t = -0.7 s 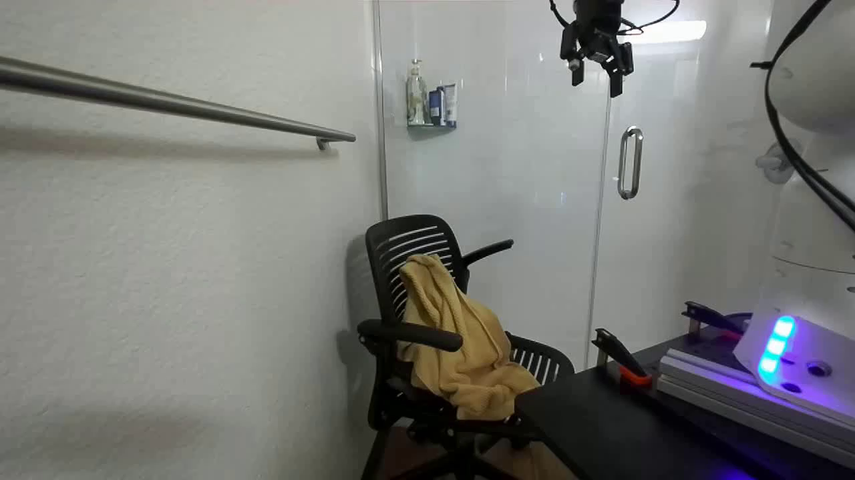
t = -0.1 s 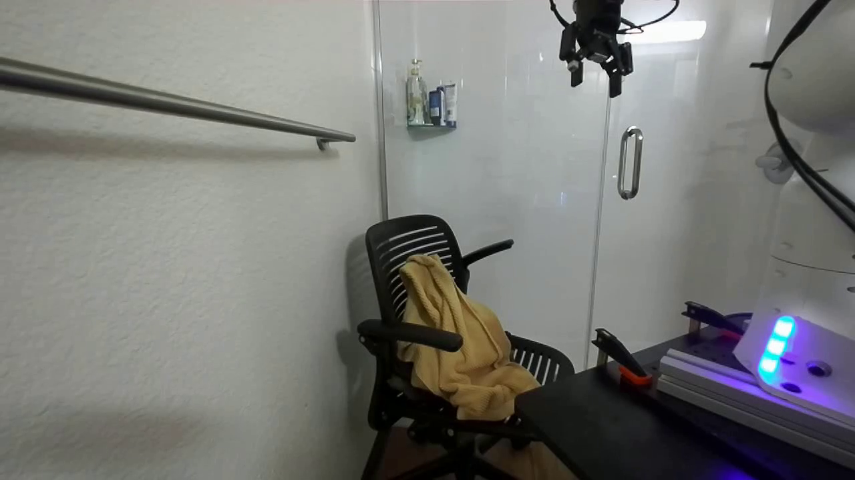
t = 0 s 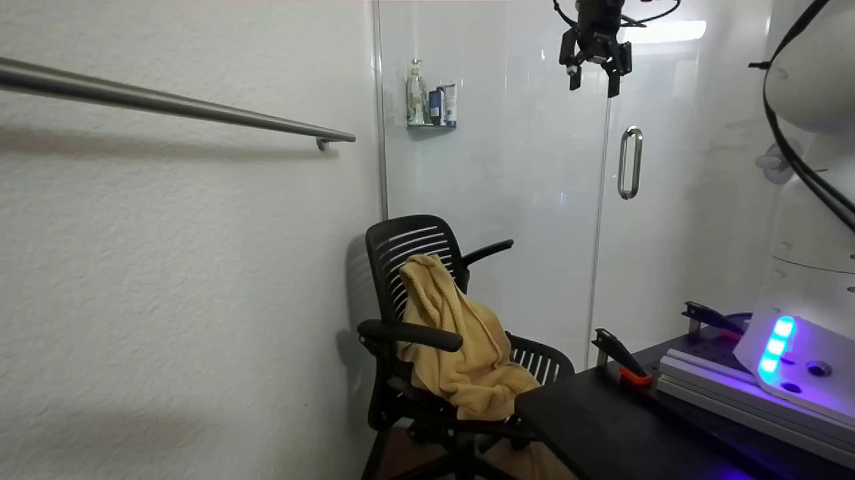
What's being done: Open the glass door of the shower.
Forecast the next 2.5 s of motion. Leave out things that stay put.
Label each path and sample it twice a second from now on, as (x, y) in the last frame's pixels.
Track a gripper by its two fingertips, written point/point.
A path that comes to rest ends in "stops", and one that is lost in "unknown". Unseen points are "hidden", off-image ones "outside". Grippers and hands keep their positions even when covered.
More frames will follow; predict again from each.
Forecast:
gripper: (611, 97)/(577, 90) (639, 123)/(605, 127) (660, 138)/(623, 142) (683, 145)/(644, 153) (737, 174)/(692, 174) (758, 146)/(714, 156)

